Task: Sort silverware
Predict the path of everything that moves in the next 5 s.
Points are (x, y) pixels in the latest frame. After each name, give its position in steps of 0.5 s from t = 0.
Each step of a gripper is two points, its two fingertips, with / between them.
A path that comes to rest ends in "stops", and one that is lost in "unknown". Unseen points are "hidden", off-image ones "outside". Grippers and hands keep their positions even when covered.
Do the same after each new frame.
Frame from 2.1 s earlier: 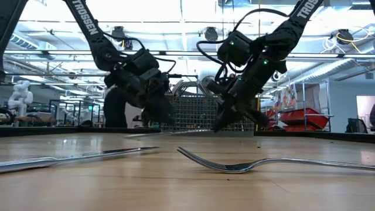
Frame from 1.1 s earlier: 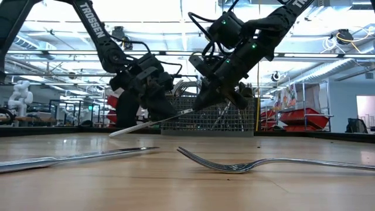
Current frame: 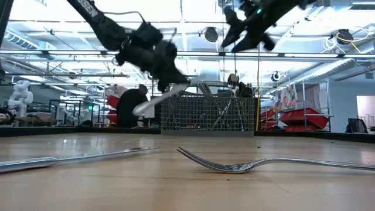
silver table knife: (168, 94) (189, 25) (216, 38) (221, 65) (224, 77) (227, 106) stops
silver fork: (280, 162) (280, 162) (280, 162) (280, 162) (280, 162) (280, 162) (280, 162) (280, 162) (280, 162) (281, 160) (240, 118)
robot's left gripper: (190, 81)/(190, 81) (192, 17)/(193, 16) (217, 24)/(217, 24) (222, 52)/(222, 52) (224, 63)/(227, 63) (221, 41)/(231, 41) outside outside outside outside outside
robot's right gripper: (221, 47)/(230, 52) (241, 33)/(249, 37) (247, 35)/(255, 38) (268, 18)/(276, 22) (271, 18)/(278, 23) (268, 18)/(273, 23) (266, 52)/(264, 59) (250, 57)/(244, 71) (265, 123)/(249, 126) (275, 194)/(274, 193) (221, 126)/(222, 125)

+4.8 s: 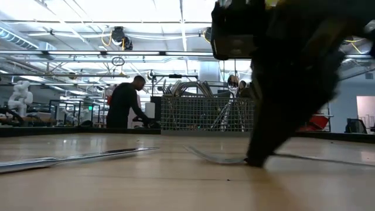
silver fork: (281, 157) (179, 60) (177, 30) (171, 44) (165, 65) (167, 73) (168, 75) (170, 95) (170, 105) stops
robot's left gripper: outside outside outside outside outside outside outside outside outside (103, 3)/outside (23, 117)/(40, 114)
robot's right gripper: (252, 166)/(252, 166) (172, 56)/(172, 56) (177, 25)/(177, 25) (169, 39)/(169, 39) (164, 63)/(164, 63) (166, 69)/(166, 69) (168, 72)/(168, 72) (168, 72)/(169, 73) (168, 75)/(174, 78) outside outside

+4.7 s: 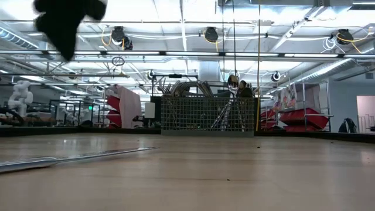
silver table knife: hidden hidden hidden hidden hidden (52, 143) (52, 143) (53, 143) (64, 143) (98, 142) (133, 141)
robot's left gripper: (67, 60)/(73, 54) outside/(6, 131) outside outside (83, 124)/(84, 124) (119, 95)/(120, 95) (62, 112)/(84, 110) (61, 140)/(90, 136) (91, 151)/(93, 151) (149, 139)/(149, 139) (177, 122)/(177, 122)
robot's right gripper: outside outside outside outside outside (252, 16)/(253, 24) (249, 20)/(249, 29) (248, 22)/(249, 31) (248, 21)/(249, 30) (252, 42)/(256, 49) (252, 72)/(255, 79)

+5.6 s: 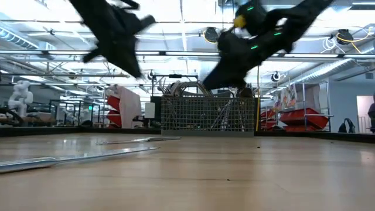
robot's left gripper: (142, 77)/(142, 77) (118, 68)/(118, 68) (111, 69)/(112, 69) (114, 78)/(121, 75) (107, 113)/(121, 111) (115, 99)/(128, 97) (114, 101)/(126, 102) (124, 108)/(135, 108) (126, 108)/(136, 108) (125, 109)/(135, 109) (124, 115)/(130, 118)
robot's right gripper: (204, 83)/(205, 87) (162, 110)/(163, 110) (174, 132)/(174, 132) (184, 145)/(184, 145) (185, 143)/(185, 143) (175, 120)/(175, 120) (174, 134)/(174, 134) (182, 135)/(182, 135) (177, 124)/(177, 124) (178, 137)/(178, 137) (185, 144)/(185, 144)

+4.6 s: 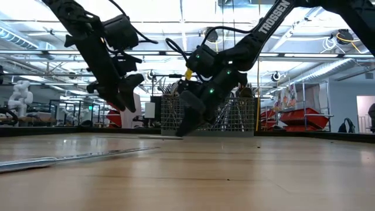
silver table knife: (141, 138) (141, 138) (139, 138) (138, 138) (139, 138) (143, 137) (145, 137) (146, 138) (149, 138) (153, 138) (160, 138)
robot's left gripper: (126, 110)/(135, 110) (123, 118)/(126, 122) (124, 121)/(122, 128) (121, 137)/(118, 146) (121, 149)/(120, 151) (123, 146)/(123, 146) (132, 123)/(132, 123) (129, 107)/(130, 108) (126, 110)/(126, 112) (124, 111)/(125, 113) (121, 110)/(122, 112)
robot's right gripper: (181, 139)/(181, 139) (185, 144)/(185, 144) (184, 143)/(184, 143) (182, 142)/(182, 142) (180, 141)/(180, 141) (180, 134)/(180, 134) (177, 119)/(177, 119) (164, 112)/(165, 113) (147, 125)/(157, 124) (162, 153)/(166, 152) (169, 145)/(170, 145)

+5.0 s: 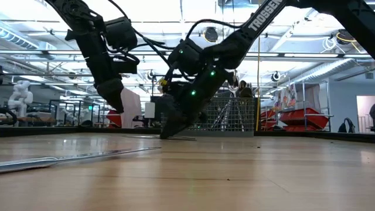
silver table knife: (160, 138) (179, 138) (179, 138) (179, 138) (179, 138) (179, 138) (180, 138) (185, 138) (192, 139) (198, 139) (201, 139)
robot's left gripper: (121, 110)/(122, 112) (128, 97)/(130, 98) (154, 99)/(155, 99) (142, 119)/(142, 119) (143, 126)/(143, 126) (141, 137)/(141, 137) (146, 124)/(146, 124) (141, 143)/(141, 143) (144, 144)/(144, 144) (147, 144)/(147, 144) (152, 134)/(152, 133)
robot's right gripper: (169, 145)/(170, 145) (183, 132)/(183, 132) (179, 105)/(179, 105) (215, 89)/(215, 89) (214, 86)/(214, 86) (214, 86)/(214, 86) (214, 87)/(214, 87) (213, 86)/(213, 86) (198, 113)/(204, 113) (211, 157)/(217, 156) (215, 152)/(215, 152)

